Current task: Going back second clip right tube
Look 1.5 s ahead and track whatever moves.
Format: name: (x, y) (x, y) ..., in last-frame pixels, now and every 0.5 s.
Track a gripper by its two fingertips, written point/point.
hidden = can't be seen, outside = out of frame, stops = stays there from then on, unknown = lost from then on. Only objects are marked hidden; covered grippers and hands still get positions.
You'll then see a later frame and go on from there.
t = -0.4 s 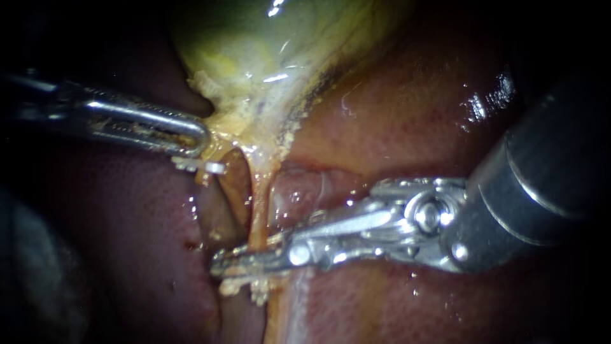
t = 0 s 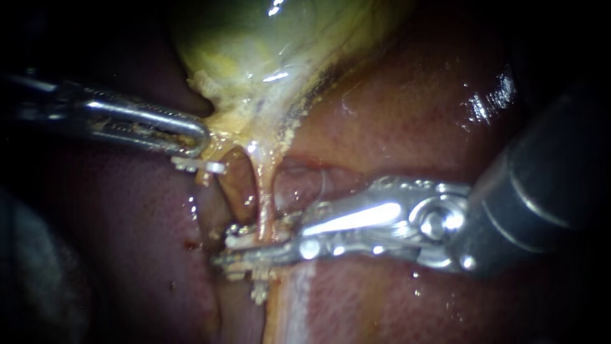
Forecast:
white surgical clip: (257, 244) (267, 240) (269, 241) (273, 242)
right gripper: (227, 232)/(214, 261) (257, 206)/(237, 255) (341, 176)/(337, 235) (371, 175)/(368, 237)

